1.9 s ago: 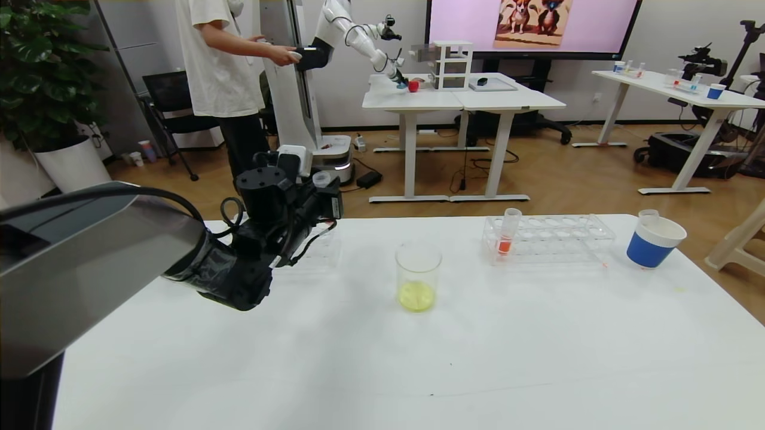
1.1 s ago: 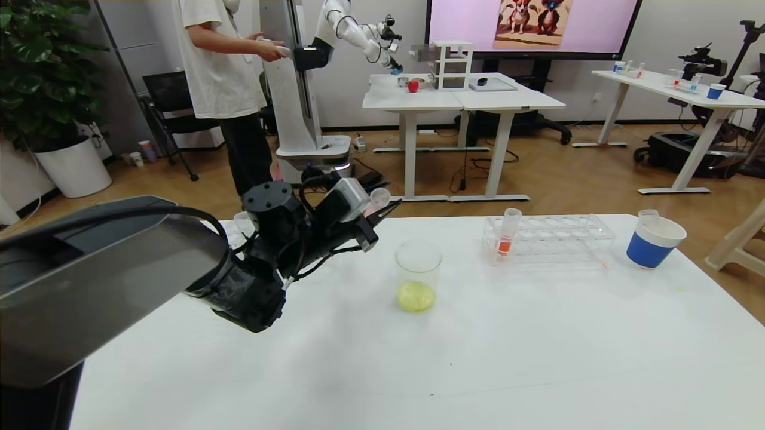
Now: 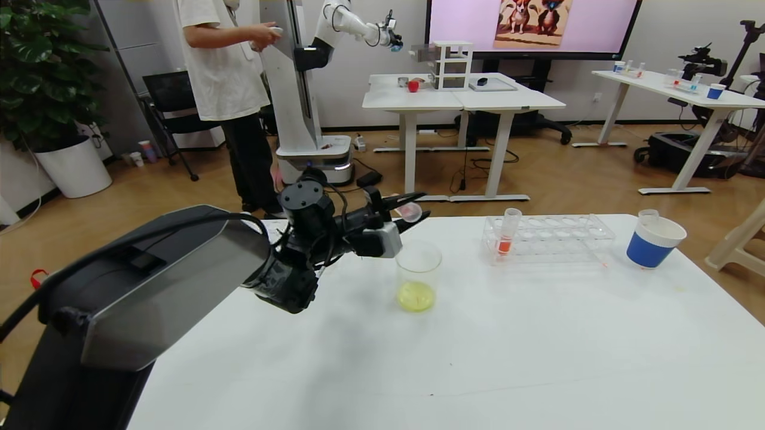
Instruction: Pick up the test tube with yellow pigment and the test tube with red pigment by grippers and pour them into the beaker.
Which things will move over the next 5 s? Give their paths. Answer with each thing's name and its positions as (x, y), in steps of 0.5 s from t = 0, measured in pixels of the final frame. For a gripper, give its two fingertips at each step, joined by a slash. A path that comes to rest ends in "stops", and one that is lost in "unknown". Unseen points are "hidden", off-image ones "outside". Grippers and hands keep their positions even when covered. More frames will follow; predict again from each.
test tube with red pigment: (405, 210) (409, 211) (410, 212) (409, 213) (410, 211) (410, 209) (412, 208) (394, 197) hidden hidden hidden
robot's left gripper: (428, 196)/(432, 211) (434, 200)/(437, 214) (438, 208)/(439, 221) (435, 209)/(436, 221) (436, 207)/(437, 219) (434, 206)/(434, 216) (442, 209)/(441, 219) (430, 191)/(432, 204) (366, 171)/(377, 182) (316, 168)/(331, 169) (291, 178)/(306, 176)

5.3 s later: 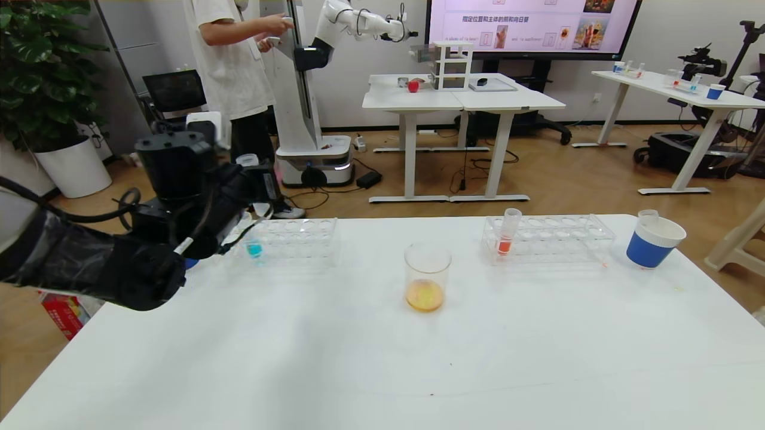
test tube with red pigment: (255, 188) (167, 175) (159, 198) (168, 216) (171, 223) (171, 224) (174, 233) (177, 241) stops
robot's left gripper: (253, 166)/(269, 165) (163, 153)/(179, 151) (154, 177)/(168, 175) (163, 197)/(177, 195) (163, 203)/(177, 201) (163, 202)/(176, 200) (144, 199)/(190, 191) (139, 189)/(191, 180) (188, 150)/(240, 145) (174, 105)/(235, 102) (75, 61)/(161, 54)

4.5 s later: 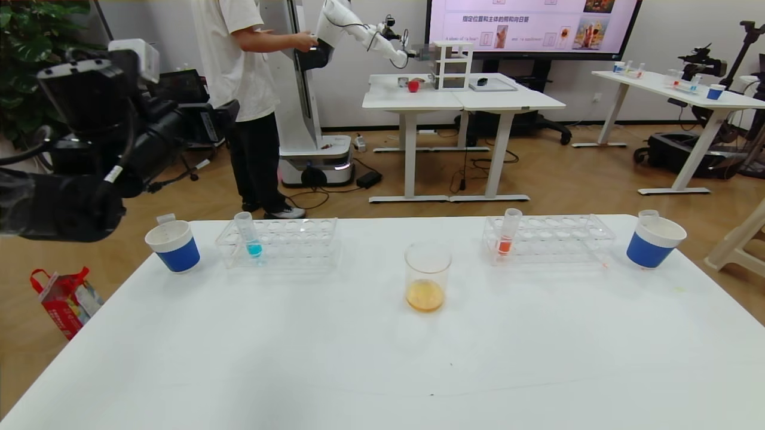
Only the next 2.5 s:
robot's left gripper: (178, 109)/(237, 107) (84, 63)/(168, 56) outside/(50, 72) outside outside outside

